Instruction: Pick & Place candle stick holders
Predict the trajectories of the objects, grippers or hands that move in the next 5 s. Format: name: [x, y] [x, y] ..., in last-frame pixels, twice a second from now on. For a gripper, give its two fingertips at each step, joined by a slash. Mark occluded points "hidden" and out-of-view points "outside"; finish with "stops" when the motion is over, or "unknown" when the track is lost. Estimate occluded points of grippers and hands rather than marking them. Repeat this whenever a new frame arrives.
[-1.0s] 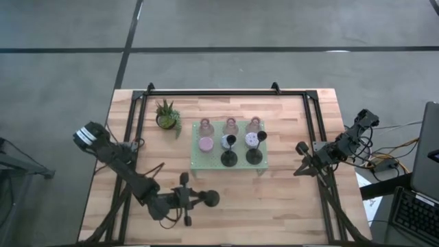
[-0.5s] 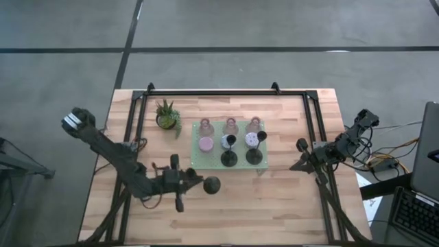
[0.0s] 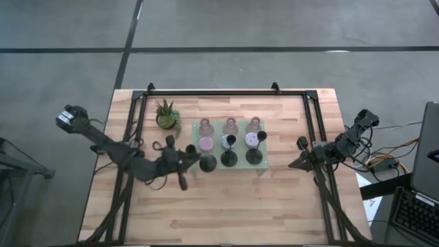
robot's left gripper: [198, 154]/[199, 154] [201, 148]/[201, 149] [203, 147]/[204, 148] [203, 145]/[204, 146] [203, 144]/[205, 148] [200, 148]/[204, 158] [192, 156]/[195, 164] [187, 163]/[187, 163] [173, 161]/[173, 161] [167, 155]/[167, 155] [169, 146]/[170, 147]

